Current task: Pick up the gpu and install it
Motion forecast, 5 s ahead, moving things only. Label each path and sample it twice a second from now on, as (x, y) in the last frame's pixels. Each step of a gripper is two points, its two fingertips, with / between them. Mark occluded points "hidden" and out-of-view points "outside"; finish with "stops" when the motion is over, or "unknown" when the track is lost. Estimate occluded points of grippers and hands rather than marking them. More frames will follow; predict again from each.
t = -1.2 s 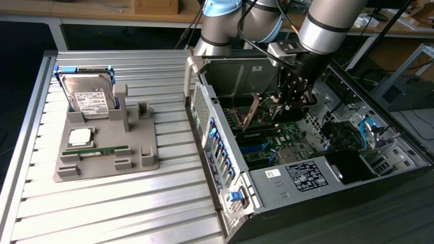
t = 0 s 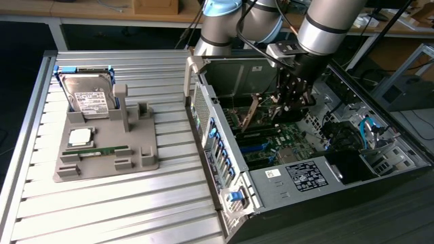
green graphics card with black cooler: (274, 114) (273, 115) (273, 116) (273, 116) (273, 117) (273, 118) (273, 119) (274, 120) (274, 121) (274, 122) (273, 125)
gripper: (279, 109)/(282, 114) (279, 109)/(281, 115) (278, 110)/(281, 116) (278, 111)/(281, 117) (278, 112)/(281, 117) (278, 113)/(281, 118) (279, 114)/(282, 119) (279, 115)/(282, 120) (280, 116)/(283, 122) (280, 118)/(283, 124) (279, 121)/(282, 127)

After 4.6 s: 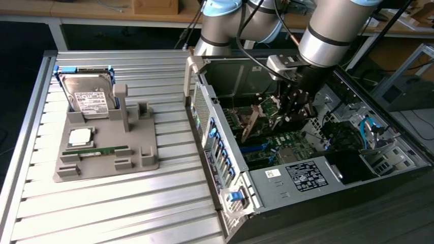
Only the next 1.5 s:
green graphics card with black cooler: (274, 123) (272, 126) (270, 129) (269, 133)
gripper: (280, 118)/(283, 124) (278, 122)/(281, 127) (275, 124)/(278, 130) (274, 127)/(277, 133)

